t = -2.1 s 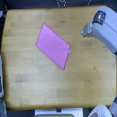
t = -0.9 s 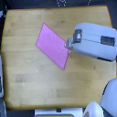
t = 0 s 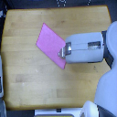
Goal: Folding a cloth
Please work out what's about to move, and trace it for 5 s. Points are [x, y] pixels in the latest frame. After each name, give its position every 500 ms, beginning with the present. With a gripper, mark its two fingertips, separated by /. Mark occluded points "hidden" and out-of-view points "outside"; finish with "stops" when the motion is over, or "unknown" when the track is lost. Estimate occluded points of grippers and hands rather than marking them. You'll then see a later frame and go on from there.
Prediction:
pink cloth: [53, 46] [53, 46] [54, 46] [54, 46] [54, 46] [54, 46] [55, 45] [53, 43] [50, 41] [47, 40] [44, 38]
robot gripper: [61, 58]/[69, 58] [61, 59]/[69, 59] [60, 58]/[68, 58] [61, 57]/[68, 58] [63, 57]/[67, 58] [64, 58]/[66, 58] [64, 56]/[65, 56] [58, 50]/[60, 50] [48, 43]/[50, 43] [40, 40]/[41, 40] [35, 36]/[37, 36]

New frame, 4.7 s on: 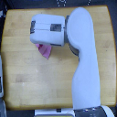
pink cloth: [45, 40] [43, 37] [42, 36] [42, 36] stops
robot gripper: [36, 39]/[37, 39] [35, 34]/[36, 34] [34, 30]/[35, 31] [32, 28]/[35, 29] [30, 26]/[36, 29] [27, 24]/[35, 27] [23, 21]/[32, 25] [20, 9]/[32, 13] [34, 11]/[46, 13] [50, 17]/[63, 18] [69, 25]/[83, 27]

